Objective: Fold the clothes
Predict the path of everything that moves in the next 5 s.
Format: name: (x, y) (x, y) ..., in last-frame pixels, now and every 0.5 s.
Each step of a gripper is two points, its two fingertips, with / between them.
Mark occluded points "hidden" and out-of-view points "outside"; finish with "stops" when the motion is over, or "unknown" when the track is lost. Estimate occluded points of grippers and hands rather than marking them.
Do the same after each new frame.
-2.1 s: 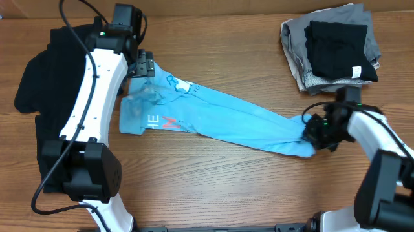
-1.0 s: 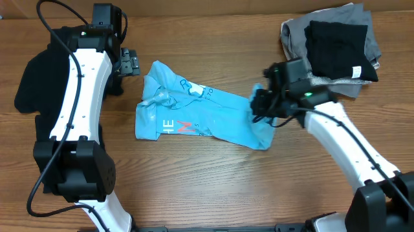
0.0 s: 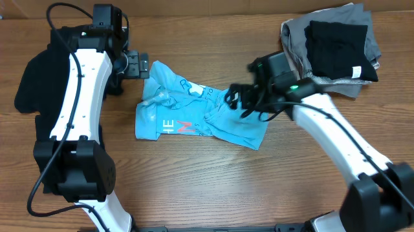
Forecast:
light blue printed T-shirt: (198, 111) (198, 111) (194, 110) (190, 108) (188, 107) (202, 110) (215, 114) (217, 114) (214, 114) (212, 114) (215, 118)
robot's left gripper: (114, 75)/(147, 73) (143, 95)/(168, 98) (153, 98)/(166, 100) (157, 99)/(158, 99) (148, 80)/(149, 80) (186, 83)/(186, 83) (212, 100)/(229, 110) (203, 77)/(233, 90) (137, 43)/(171, 42) (132, 43)/(167, 42) (132, 43)/(167, 42)
robot's right gripper: (229, 97)/(256, 101) (260, 90)/(288, 98) (262, 91)/(286, 98) (268, 112)/(268, 112) (256, 116)/(256, 116) (251, 118)/(251, 118) (299, 74)/(305, 78) (304, 78)/(312, 83) (222, 106)/(243, 98) (208, 115)/(220, 109) (225, 117)/(225, 117)

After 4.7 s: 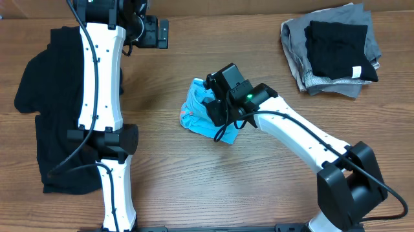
light blue printed T-shirt: (211, 113) (217, 121) (221, 127) (221, 127) (221, 127) (226, 114) (234, 104) (237, 103) stops
robot's right gripper: (210, 114)/(222, 109) (231, 130)/(231, 130) (238, 160)/(242, 160) (227, 126)/(254, 132) (236, 140)/(249, 144) (240, 126)/(243, 127) (254, 115)/(267, 122) (231, 99)/(250, 104) (220, 102)/(232, 104) (227, 107)/(227, 107) (247, 113)/(247, 113)

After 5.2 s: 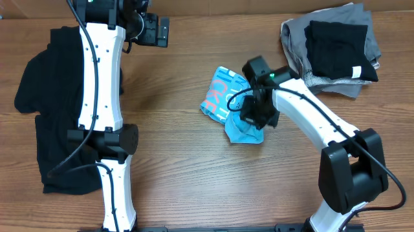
light blue printed T-shirt: (237, 103) (237, 104) (237, 105) (231, 103) (227, 90) (248, 69) (287, 55) (327, 41) (333, 46) stops
robot's right gripper: (253, 125)/(253, 125) (252, 132)/(261, 135) (252, 102)/(278, 115) (237, 102)/(257, 111) (234, 95)/(235, 95) (264, 22)/(265, 22) outside (347, 32)/(352, 42) (369, 45)/(380, 63) (342, 12)/(370, 18) (324, 47)/(351, 54)

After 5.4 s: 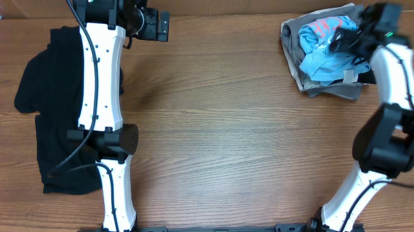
robot's left gripper: (133, 31)/(167, 32) (133, 31)/(167, 32) (133, 31)/(167, 32) (133, 31)/(167, 32) (133, 30)/(167, 32) (133, 30)/(167, 32) (133, 30)/(167, 32) (133, 30)/(167, 32) (133, 30)/(167, 32) (133, 30)/(167, 32) (142, 30)/(176, 33)
robot's right gripper: (338, 36)/(368, 44) outside outside (332, 8)/(383, 8) (319, 64)/(360, 65) (304, 116)/(338, 113) (300, 126)/(332, 124) (296, 130)/(326, 131) stops

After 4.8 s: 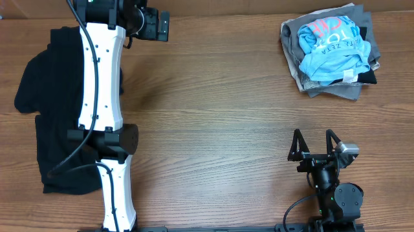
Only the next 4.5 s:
robot's left gripper: (133, 30)/(168, 32) (141, 46)/(179, 53) (99, 47)/(141, 52) (111, 104)/(149, 111) (112, 129)/(148, 132) (112, 135)/(147, 137) stops

